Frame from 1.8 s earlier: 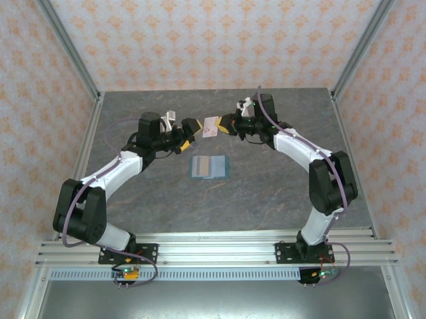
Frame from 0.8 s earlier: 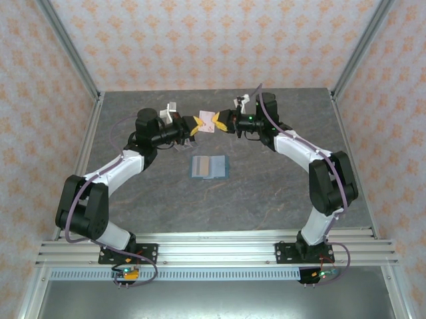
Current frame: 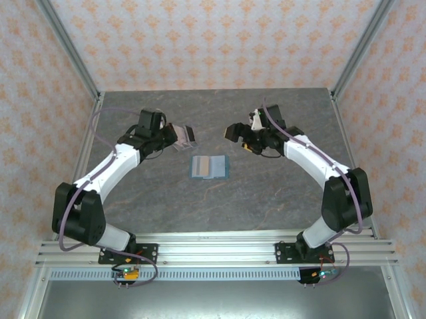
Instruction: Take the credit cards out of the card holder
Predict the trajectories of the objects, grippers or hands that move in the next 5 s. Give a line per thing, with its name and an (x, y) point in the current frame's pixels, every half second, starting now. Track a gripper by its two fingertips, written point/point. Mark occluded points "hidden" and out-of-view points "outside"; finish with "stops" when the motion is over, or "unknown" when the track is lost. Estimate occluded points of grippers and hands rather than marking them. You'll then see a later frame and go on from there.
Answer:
robot's left gripper: (174, 135)/(174, 135) (179, 130)/(179, 130) (178, 130)/(178, 130) (177, 132)/(181, 130) (162, 127)/(178, 119) (146, 160)/(167, 150) (153, 166)/(174, 156) (166, 168)/(184, 159) (183, 168)/(194, 163) (194, 168)/(201, 164) (197, 168)/(203, 165)
robot's right gripper: (226, 137)/(242, 145) (227, 145)/(243, 154) (227, 146)/(244, 154) (227, 146)/(244, 155) (224, 150)/(241, 156) (208, 164)/(219, 165) (207, 168)/(218, 168) (209, 169)/(219, 169) (211, 169)/(219, 169) stops

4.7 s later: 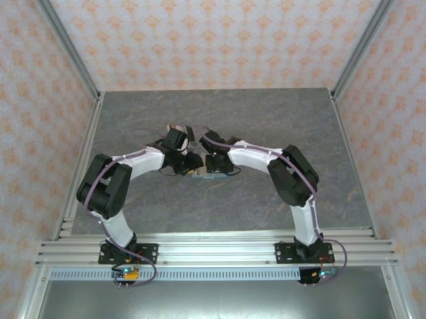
robot's left gripper: (195, 170)/(202, 166) (198, 169)/(204, 166) (208, 163)/(213, 160) (220, 165)/(227, 161) (216, 161)/(221, 158) (194, 160)/(198, 158) (198, 166)/(201, 165) stops
robot's right gripper: (212, 169)/(219, 169) (213, 169)/(219, 169) (223, 165)/(230, 167) (229, 158)/(239, 161) (226, 158)/(235, 161) (213, 163)/(219, 165) (212, 163)/(215, 165) (212, 163)/(215, 165) (211, 162)/(214, 163) (211, 163)/(213, 164) (214, 164)/(215, 164)

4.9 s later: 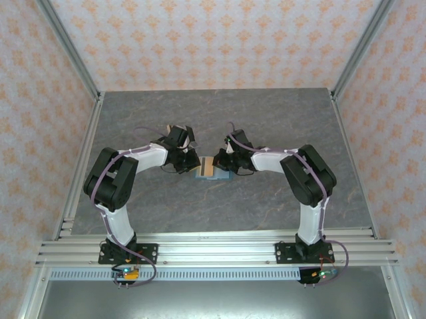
orange card with black stripe: (206, 166) (210, 165) (210, 165) (210, 165) (210, 165) (222, 156) (217, 139) (214, 130) (192, 135) (175, 136) (173, 135)
robot's left gripper: (197, 167)/(198, 166) (197, 165)/(198, 165) (203, 164)/(204, 163) (203, 166)/(203, 165) (202, 166)/(204, 165) (201, 161)/(209, 158) (201, 144)/(211, 135) (209, 135)/(212, 131) (196, 137)/(196, 137) (168, 141)/(168, 141) (170, 133)/(170, 133)
robot's right gripper: (213, 164)/(214, 164) (217, 162)/(217, 163) (217, 163)/(217, 163) (214, 164)/(217, 165) (215, 165)/(216, 165) (229, 159)/(229, 159) (221, 140)/(221, 140) (220, 130)/(220, 130) (222, 133)/(230, 143) (228, 140)/(244, 150) (230, 143)/(245, 153)

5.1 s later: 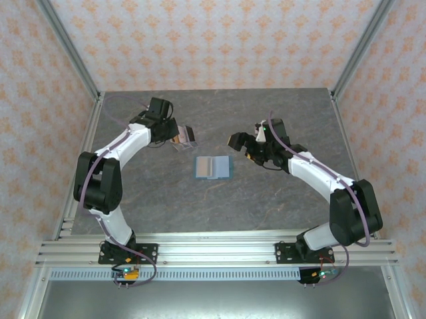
robot's left gripper: (171, 132)/(171, 132) (172, 134)/(172, 134) (168, 131)/(175, 129) (153, 138)/(171, 131) (147, 162)/(168, 153) (156, 165)/(176, 155) (171, 168)/(186, 160) (195, 170)/(201, 166) (199, 170)/(204, 167) stops
robot's right gripper: (230, 144)/(245, 154) (230, 145)/(246, 155) (230, 145)/(245, 155) (223, 152)/(239, 159) (207, 163)/(220, 164) (209, 168)/(218, 168) (210, 169)/(218, 168) (211, 168)/(218, 168) stops

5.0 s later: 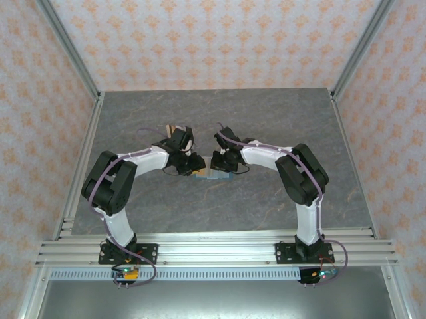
robot's left gripper: (199, 171)/(204, 168) (204, 171)/(208, 169) (209, 168)/(213, 165) (222, 167)/(227, 164) (216, 164)/(223, 161) (191, 160)/(197, 157) (199, 164)/(202, 163) stops
robot's right gripper: (214, 168)/(218, 168) (214, 167)/(218, 168) (218, 162)/(224, 166) (228, 151)/(236, 156) (229, 151)/(241, 158) (214, 159)/(223, 163) (215, 162)/(218, 164) stops

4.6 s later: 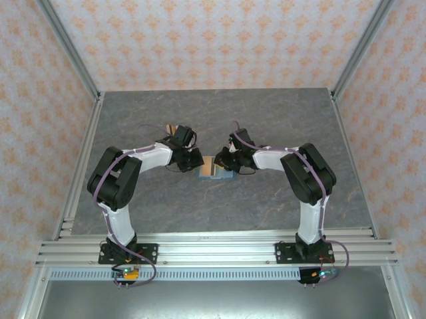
orange card with black stripe: (209, 166) (211, 166) (212, 166) (212, 166) (212, 166) (212, 166) (221, 166) (219, 160) (217, 153) (214, 151) (204, 150)
robot's left gripper: (200, 165)/(202, 164) (200, 166)/(202, 165) (199, 165)/(202, 164) (205, 165)/(207, 164) (204, 166)/(206, 166) (204, 166)/(206, 166) (201, 166)/(209, 163) (202, 165)/(213, 157) (212, 158)/(221, 147) (216, 152)/(218, 149) (209, 151)/(209, 151)
robot's right gripper: (215, 163)/(217, 164) (216, 163)/(217, 164) (219, 163)/(220, 163) (219, 163)/(220, 164) (217, 162)/(220, 164) (218, 164)/(219, 164) (228, 163)/(228, 163) (227, 155)/(227, 155) (225, 149)/(225, 149) (224, 149)/(224, 149) (228, 149)/(239, 158)

